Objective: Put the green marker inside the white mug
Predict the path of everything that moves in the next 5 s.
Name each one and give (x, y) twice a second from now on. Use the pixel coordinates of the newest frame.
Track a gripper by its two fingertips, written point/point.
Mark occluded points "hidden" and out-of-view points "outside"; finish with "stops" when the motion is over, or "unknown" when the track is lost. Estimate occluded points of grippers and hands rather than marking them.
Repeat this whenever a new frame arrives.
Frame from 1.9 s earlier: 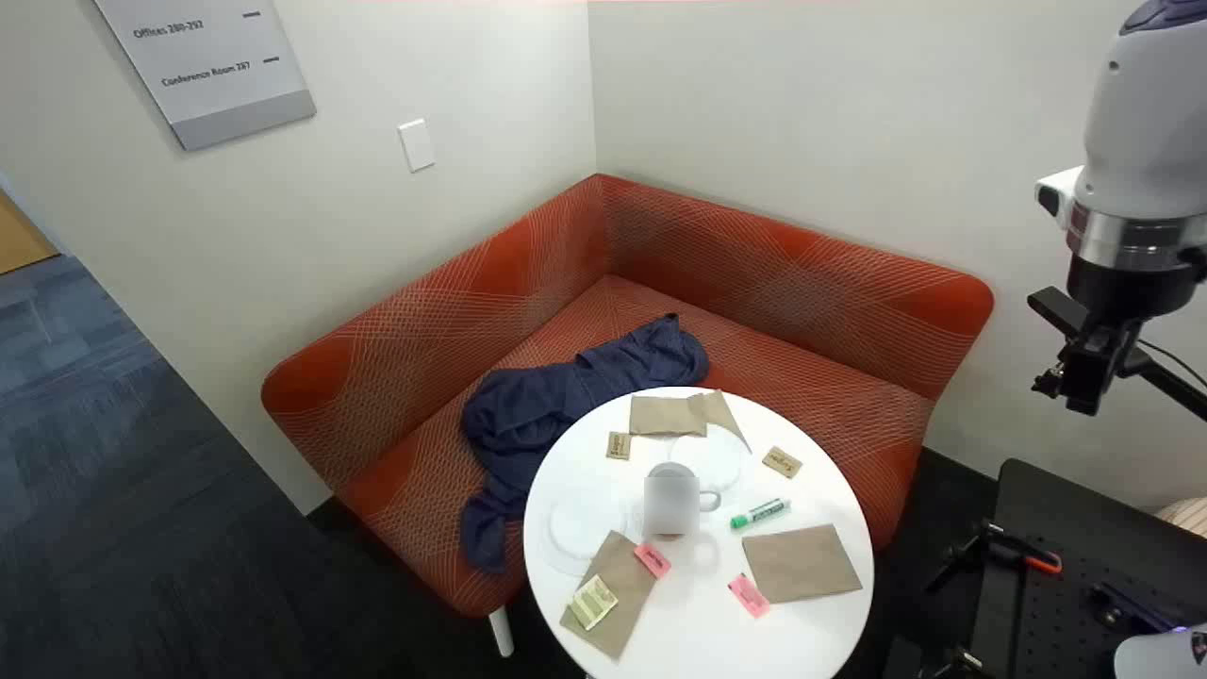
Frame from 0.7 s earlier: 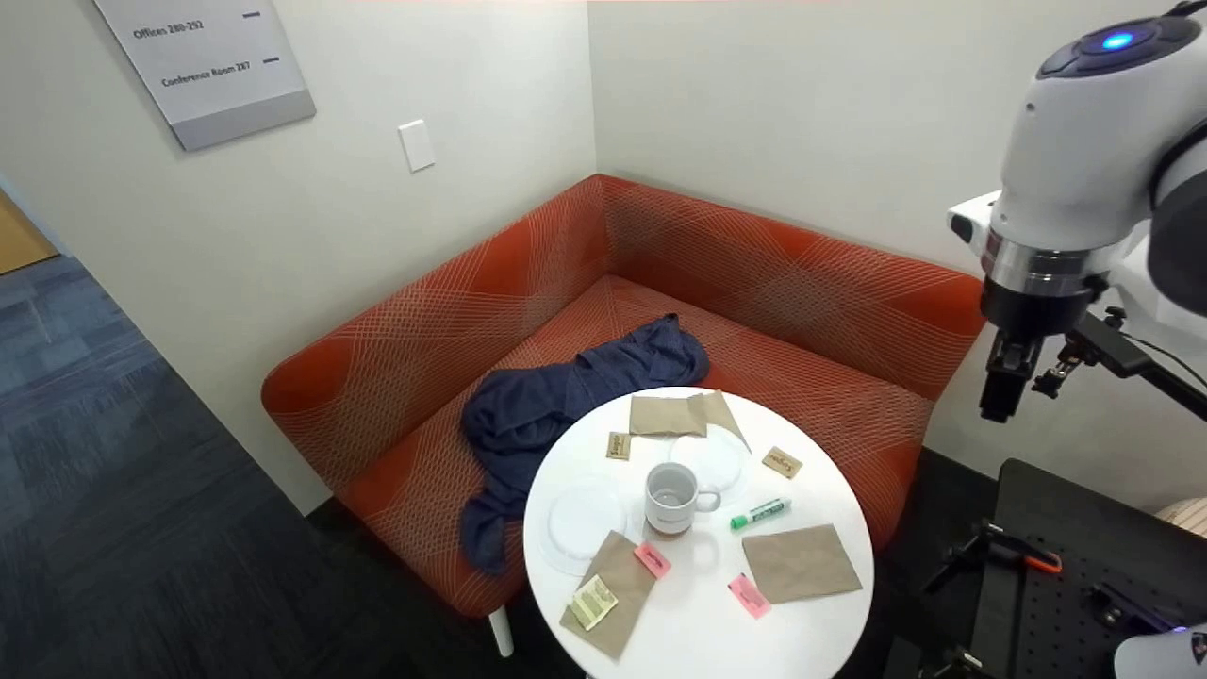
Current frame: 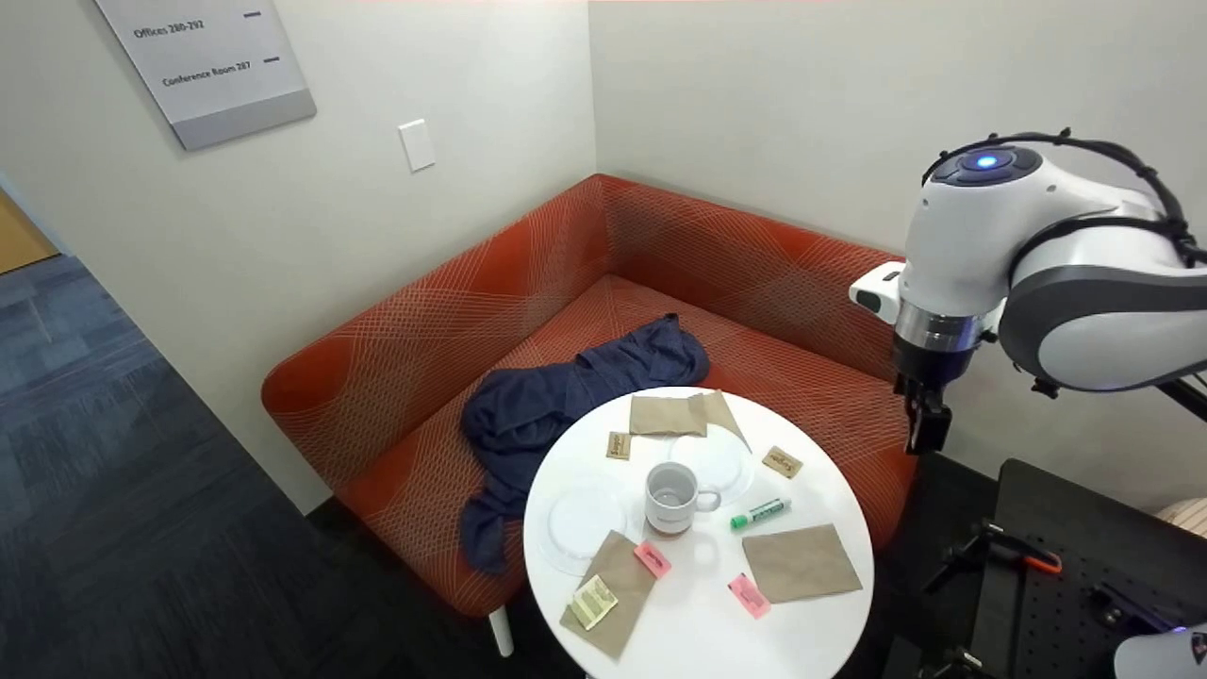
gripper: (900, 395)/(912, 449) (862, 429)/(882, 481) (856, 441)/(877, 493) (852, 449)/(877, 499) (814, 447)/(846, 491) (772, 453)/(801, 497) (761, 463)/(787, 504) (757, 470)/(783, 510) (757, 480)/(784, 519) (753, 489)/(776, 523) (754, 495)/(773, 523)

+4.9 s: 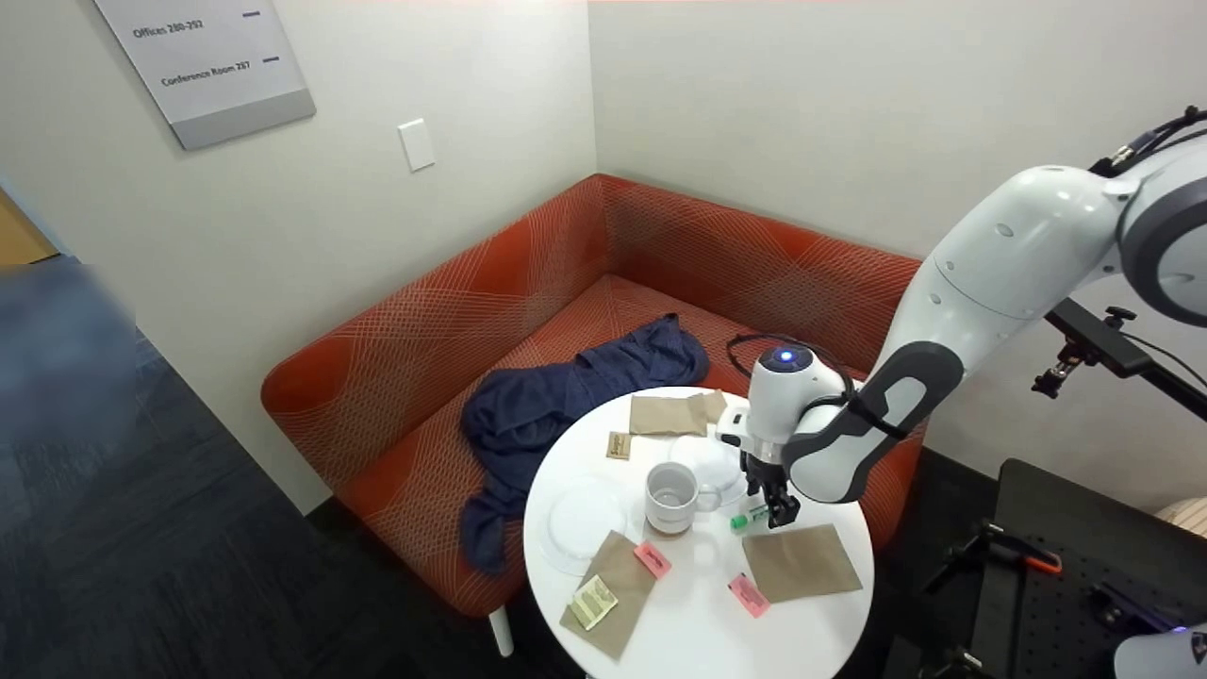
green marker: (760, 513) (766, 518) (771, 522) (760, 494) (755, 470) (753, 469) (735, 486) (716, 496) (709, 498) (699, 478) (681, 446)
gripper: (753, 493)/(774, 523) (762, 507)/(771, 520) (773, 515)/(779, 524) (760, 487)/(766, 496) (758, 465)/(763, 475) (759, 465)/(764, 475) (741, 486)/(744, 497) (716, 488)/(717, 499) (713, 495)/(714, 506) (704, 481)/(705, 493) (684, 444)/(682, 456)

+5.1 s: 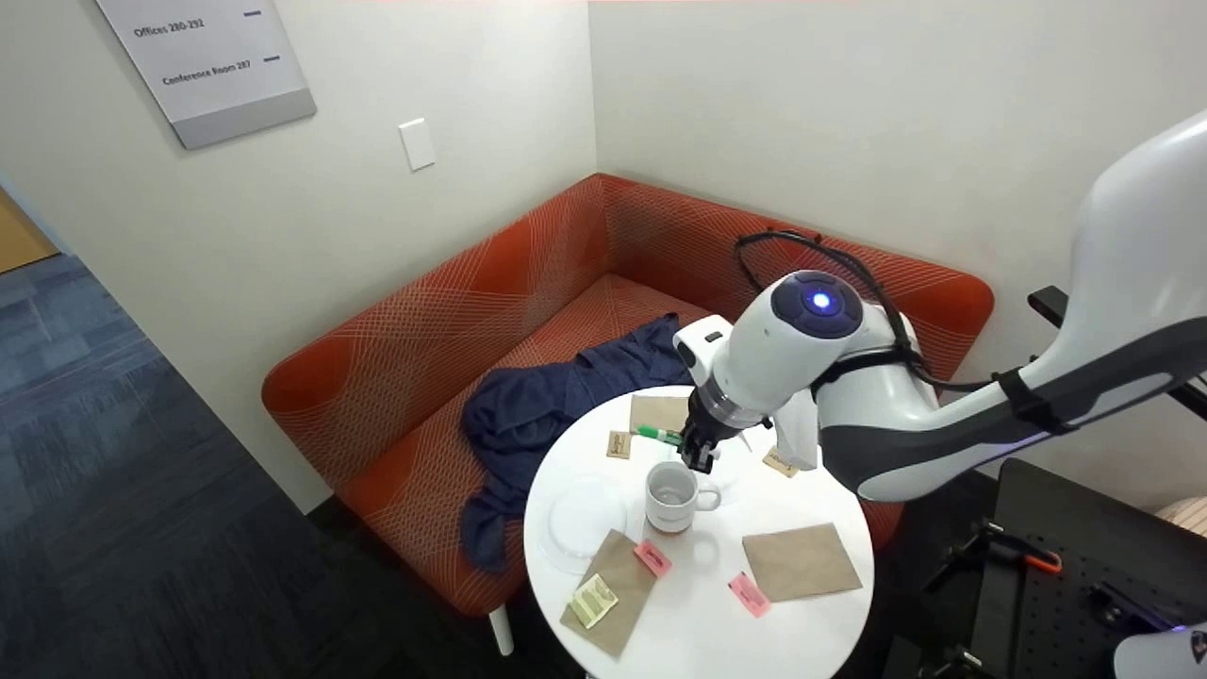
green marker: (679, 441) (669, 413) (667, 392) (669, 377) (686, 377) (692, 381) (692, 389) (690, 393) (688, 398) (705, 430) (703, 453)
gripper: (683, 439)/(682, 451) (678, 410)/(673, 421) (664, 397)/(657, 407) (678, 379)/(668, 387) (700, 381)/(689, 387) (703, 391)/(691, 396) (701, 399)/(689, 403) (691, 404)/(679, 408) (695, 407)/(683, 410) (711, 436)/(699, 439) (709, 457)/(697, 460)

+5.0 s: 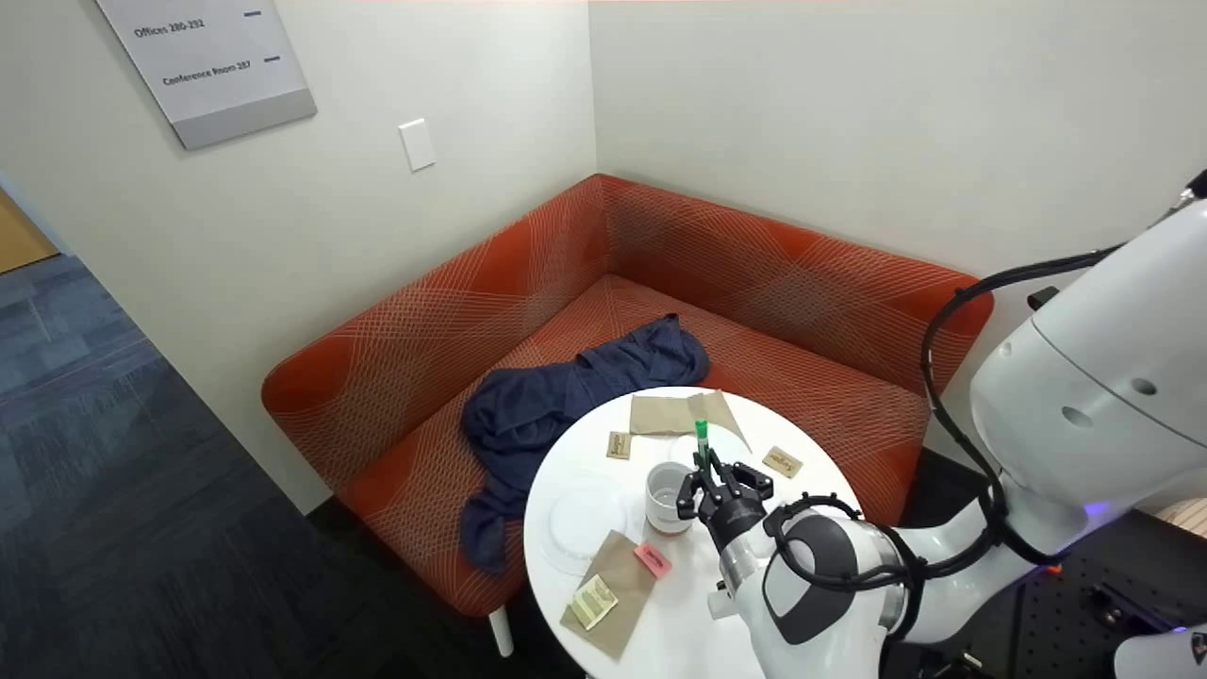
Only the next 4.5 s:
green marker: (703, 453) (686, 452) (673, 451) (671, 456) (669, 473) (668, 489) stops
gripper: (709, 457)/(697, 460) (681, 454)/(669, 457) (680, 455)/(668, 458) (679, 460)/(668, 463) (681, 468)/(670, 471) (694, 472)/(659, 483) (696, 473)/(645, 489) (691, 457)/(638, 472) (701, 428)/(642, 442) (709, 395)/(643, 411)

